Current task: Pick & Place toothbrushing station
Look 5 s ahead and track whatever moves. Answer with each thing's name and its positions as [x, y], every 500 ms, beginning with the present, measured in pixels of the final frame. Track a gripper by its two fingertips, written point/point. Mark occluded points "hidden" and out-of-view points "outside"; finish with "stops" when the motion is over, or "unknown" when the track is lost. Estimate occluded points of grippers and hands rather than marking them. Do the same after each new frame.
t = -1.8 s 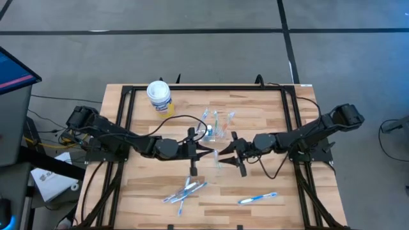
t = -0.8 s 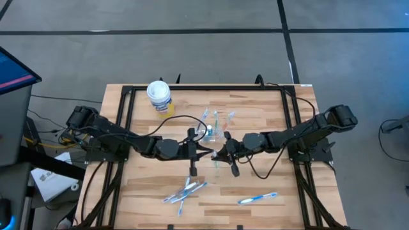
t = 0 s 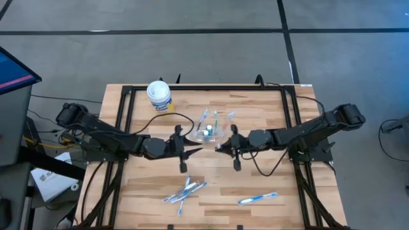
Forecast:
clear green toothbrush: [219, 156] [220, 137] [220, 133] [219, 129] [219, 127] [218, 125] [218, 124] [220, 122] stops
robot's left gripper: [202, 144]/[203, 148] [192, 148]/[193, 151] [192, 151]/[192, 154] stops
robot's right gripper: [215, 150]/[215, 149] [215, 132]/[216, 132] [218, 120]/[218, 120] [217, 120]/[218, 120] [214, 122]/[214, 122] [214, 124]/[214, 123] [211, 127]/[211, 126] [210, 128]/[211, 126] [213, 128]/[214, 125] [216, 129]/[218, 122] [225, 137]/[226, 130]

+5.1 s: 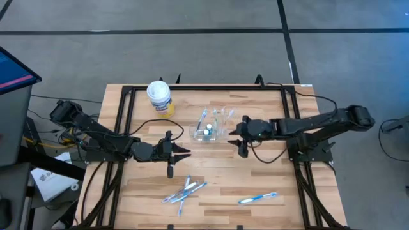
bright blue and white toothbrush: [258, 198] [258, 198] [258, 198] [258, 198] [258, 198] [258, 198] [258, 198] [258, 197] [256, 191] [246, 183] [232, 176]
robot's right gripper: [227, 141]/[229, 134] [237, 165]/[237, 158] [251, 182]/[250, 176] [263, 194]/[263, 189] [267, 200]/[267, 195] [270, 199]/[270, 193] [271, 198]/[271, 193] [270, 196]/[270, 195] [269, 192]/[269, 192] [260, 181]/[260, 181] [247, 172]/[247, 172]

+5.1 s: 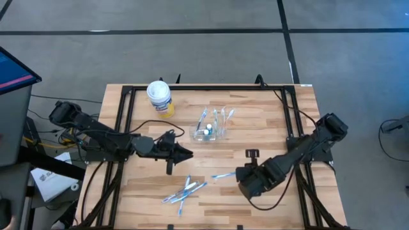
bright blue and white toothbrush: [229, 174] [216, 173] [204, 171] [192, 169] [191, 172] [191, 175] [190, 174] [189, 173] [188, 172] [189, 171] [195, 160]
robot's left gripper: [193, 153]/[193, 155] [194, 154]/[194, 157] [194, 155]/[193, 158] [193, 157]/[193, 160] [196, 162]/[197, 164] [199, 158]/[199, 160] [199, 162]/[198, 164] [197, 166]/[197, 168] [197, 168]/[197, 168] [196, 168]/[196, 168] [199, 160]/[199, 161]
robot's right gripper: [244, 170]/[244, 170] [233, 164]/[233, 164] [216, 157]/[216, 157] [207, 155]/[207, 155] [203, 155]/[203, 155] [204, 162]/[204, 162] [205, 160]/[205, 160] [203, 158]/[203, 158] [203, 160]/[203, 160] [204, 162]/[203, 160] [210, 166]/[209, 160]

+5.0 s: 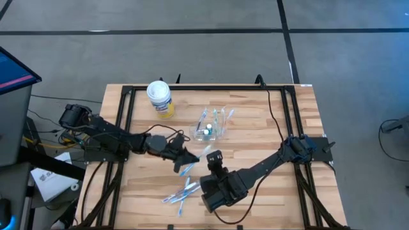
bright blue and white toothbrush: [195, 160] [196, 152] [195, 144] [194, 135] [189, 128] [192, 125] [196, 124] [199, 123] [199, 123] stops
robot's left gripper: [199, 160]/[199, 161] [199, 151]/[199, 152] [200, 143]/[200, 143] [197, 136]/[197, 136] [191, 128]/[192, 129] [194, 123]/[194, 123] [200, 119]/[201, 119] [201, 119]/[201, 120] [200, 119]/[201, 120] [201, 121]/[202, 124] [201, 120]/[203, 126]
robot's right gripper: [210, 166]/[209, 160] [217, 163]/[216, 157] [221, 164]/[222, 160] [230, 162]/[233, 157] [233, 165]/[235, 160] stops

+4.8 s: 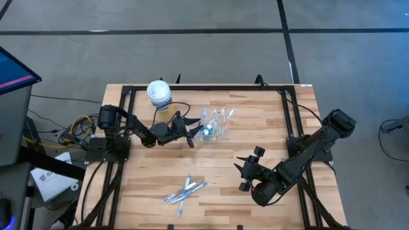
robot's left gripper: [200, 119]/[203, 125] [202, 124]/[204, 130] [206, 123]/[208, 128] [207, 126]/[207, 126] [201, 127]/[201, 127] [195, 128]/[195, 128] [195, 127]/[195, 128] [191, 127]/[192, 130] [189, 146]/[190, 149] [183, 174]/[182, 177] [176, 189]/[176, 191]

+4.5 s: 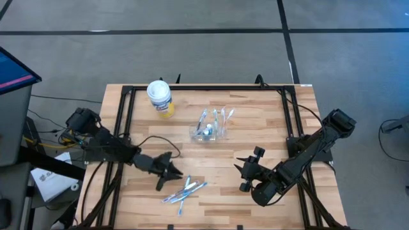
robot's left gripper: [183, 174]/[182, 177] [176, 189]/[176, 191] [171, 198]/[171, 201] [168, 203]/[168, 206] [169, 203]/[169, 205] [169, 202]/[169, 204] [172, 205]/[173, 207] [173, 203]/[174, 205] [174, 204]/[175, 206] [178, 207]/[178, 207] [180, 203]/[180, 203]

